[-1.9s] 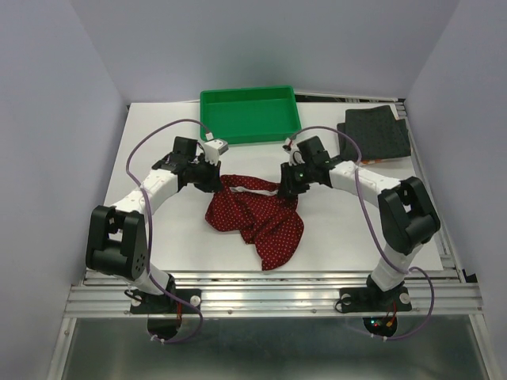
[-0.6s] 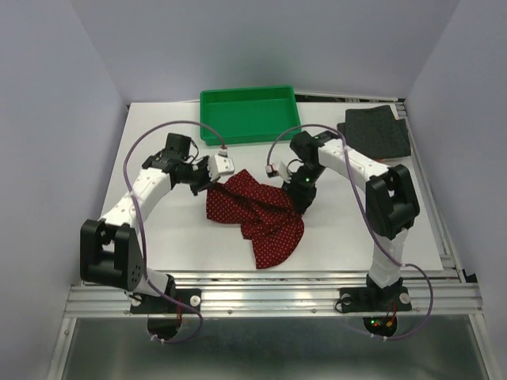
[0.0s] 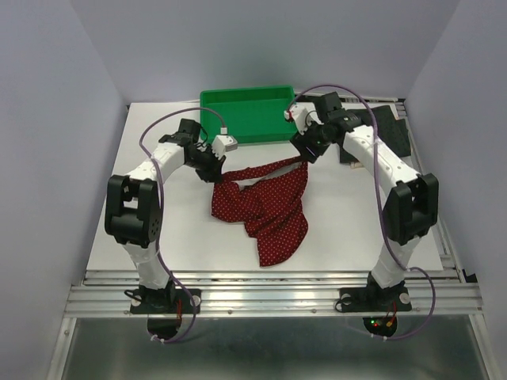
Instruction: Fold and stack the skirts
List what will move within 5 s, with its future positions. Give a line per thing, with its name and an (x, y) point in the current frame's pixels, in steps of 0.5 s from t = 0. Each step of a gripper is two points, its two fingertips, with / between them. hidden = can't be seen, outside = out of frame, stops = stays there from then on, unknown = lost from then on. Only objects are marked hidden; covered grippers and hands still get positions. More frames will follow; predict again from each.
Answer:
red polka-dot skirt: (265, 204) (265, 206) (265, 207) (265, 207) (267, 186) (272, 161) (267, 186) (263, 218) stops
robot's left gripper: (221, 181)/(221, 181) (222, 180)/(222, 180) (222, 182)/(222, 182) (221, 181)/(221, 181) (212, 158)/(212, 158) (203, 135)/(203, 135) (186, 164)/(186, 164) (196, 163)/(196, 163) (209, 163)/(210, 163) (193, 145)/(208, 155) (201, 182)/(205, 186)
robot's right gripper: (303, 159)/(312, 147) (297, 162)/(302, 153) (280, 180)/(283, 167) (290, 184)/(290, 181) (317, 156)/(317, 156) (329, 126)/(329, 126) (351, 135)/(351, 135) (340, 160)/(340, 160) (310, 163)/(313, 155) (313, 152)/(324, 136) (313, 187)/(318, 181)

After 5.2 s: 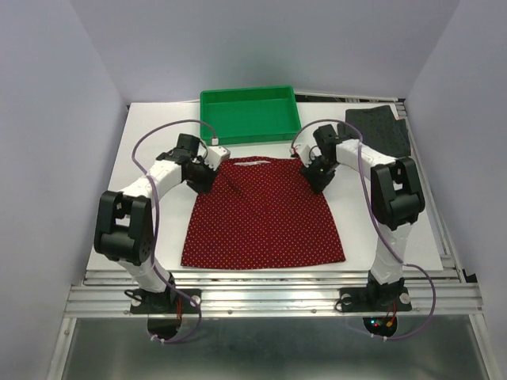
red polka-dot skirt: (262, 217) (255, 216) (251, 210) (249, 209) stops
robot's left gripper: (208, 189)/(210, 191) (227, 167)/(227, 167) (231, 153)/(235, 156) (211, 183)/(216, 187) (219, 174)/(222, 175) (233, 165)/(242, 171) (226, 165)/(236, 172) (224, 177)/(233, 183) stops
robot's right gripper: (315, 193)/(318, 188) (306, 222)/(309, 217) (302, 169)/(307, 163) (304, 186)/(309, 182) (309, 217)/(313, 214) (293, 196)/(299, 193) (300, 194)/(306, 193) (299, 191)/(305, 191) (298, 192)/(303, 192) (302, 184)/(307, 184) (300, 189)/(304, 189)

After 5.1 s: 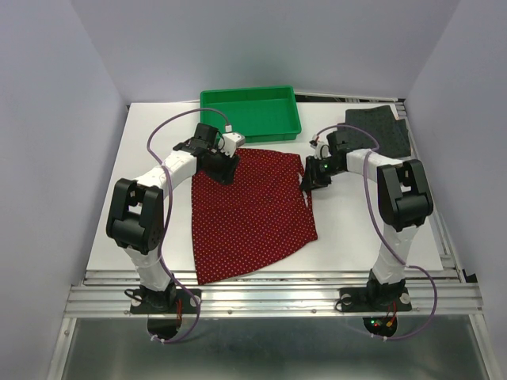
red polka-dot skirt: (246, 210) (246, 210) (246, 210) (246, 210) (246, 210) (247, 209) (251, 209) (253, 209) (262, 207) (263, 208) (266, 217)
robot's left gripper: (224, 176)/(233, 182) (224, 176)/(233, 182) (224, 176)/(234, 182) (224, 175)/(234, 182) (224, 175)/(234, 182) (224, 176)/(234, 182) (224, 176)/(233, 183) (220, 188)/(227, 198) (222, 192)/(227, 200) (230, 195)/(233, 199) (239, 216)/(240, 219)
robot's right gripper: (299, 189)/(304, 190) (296, 190)/(300, 191) (295, 186)/(301, 185) (296, 189)/(302, 189) (296, 191)/(298, 191) (299, 180)/(299, 180) (310, 193)/(310, 193) (311, 193)/(311, 193) (309, 183)/(323, 181) (296, 176)/(305, 174) (295, 192)/(302, 189)

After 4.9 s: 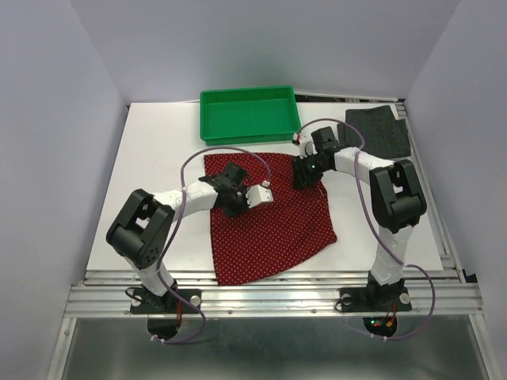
red polka-dot skirt: (265, 215) (268, 224) (268, 224) (268, 224) (268, 224) (268, 224) (267, 223) (266, 205) (269, 207) (270, 217) (271, 219)
robot's left gripper: (237, 211)/(238, 215) (231, 187)/(236, 197) (205, 152)/(213, 161) (208, 162)/(213, 169) (210, 169)/(210, 169) (210, 169)/(210, 169) (210, 164)/(210, 165) (207, 140)/(208, 141) (206, 159)/(206, 159) (217, 209)/(217, 210) (217, 208)/(217, 209)
robot's right gripper: (295, 189)/(302, 185) (294, 198)/(305, 191) (292, 160)/(300, 152) (299, 169)/(303, 162) (302, 167)/(307, 160) (308, 170)/(313, 164) (310, 169)/(310, 169) (315, 148)/(315, 148) (322, 149)/(322, 149) (324, 188)/(324, 188) (327, 179)/(327, 179)

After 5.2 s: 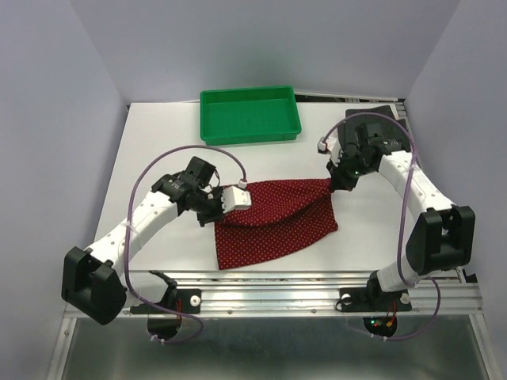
red polka-dot skirt: (271, 220) (271, 228) (271, 230) (268, 235) (267, 236) (267, 236) (267, 232) (265, 220) (258, 210) stops
robot's left gripper: (221, 220)/(221, 221) (220, 254)/(220, 254) (222, 245)/(222, 246) (220, 263)/(217, 273) (221, 227)/(222, 243) (214, 193)/(219, 204) (218, 209)/(218, 209) (224, 181)/(224, 181) (221, 162)/(226, 170) (206, 168)/(212, 179) (206, 200)/(209, 206)
robot's right gripper: (330, 188)/(330, 188) (330, 231)/(330, 231) (330, 214)/(330, 214) (329, 244)/(331, 231) (316, 206)/(322, 190) (306, 192)/(311, 180) (310, 201)/(314, 189) (318, 200)/(323, 190) (314, 189)/(320, 180) (314, 194)/(321, 185) (318, 212)/(323, 204)

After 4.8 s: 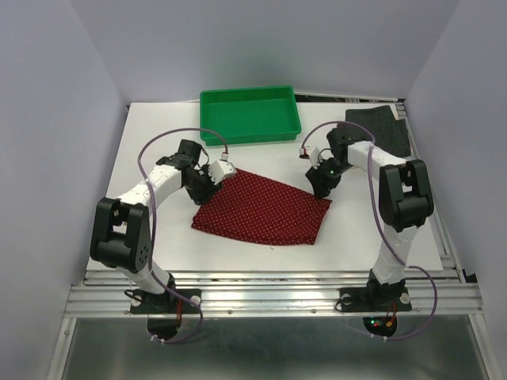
red polka-dot skirt: (258, 211) (257, 206) (256, 202) (256, 199) (255, 199) (255, 202) (256, 212) (257, 223) (259, 228) (259, 223) (256, 221)
robot's left gripper: (205, 193)/(209, 201) (215, 180)/(218, 184) (221, 160)/(228, 168) (239, 185)/(249, 211) (267, 239)/(268, 256) (274, 247)/(275, 260) (275, 255)/(275, 255) (283, 267)/(283, 267) (283, 268)/(283, 268) (275, 216)/(275, 216) (259, 194)/(259, 194)
robot's right gripper: (316, 199)/(322, 191) (313, 229)/(318, 221) (286, 239)/(291, 233) (292, 217)/(300, 213) (278, 201)/(285, 199) (273, 199)/(280, 197) (275, 210)/(281, 208) (277, 210)/(282, 206) (258, 183)/(263, 179) (256, 206)/(259, 203) (257, 207)/(259, 203)

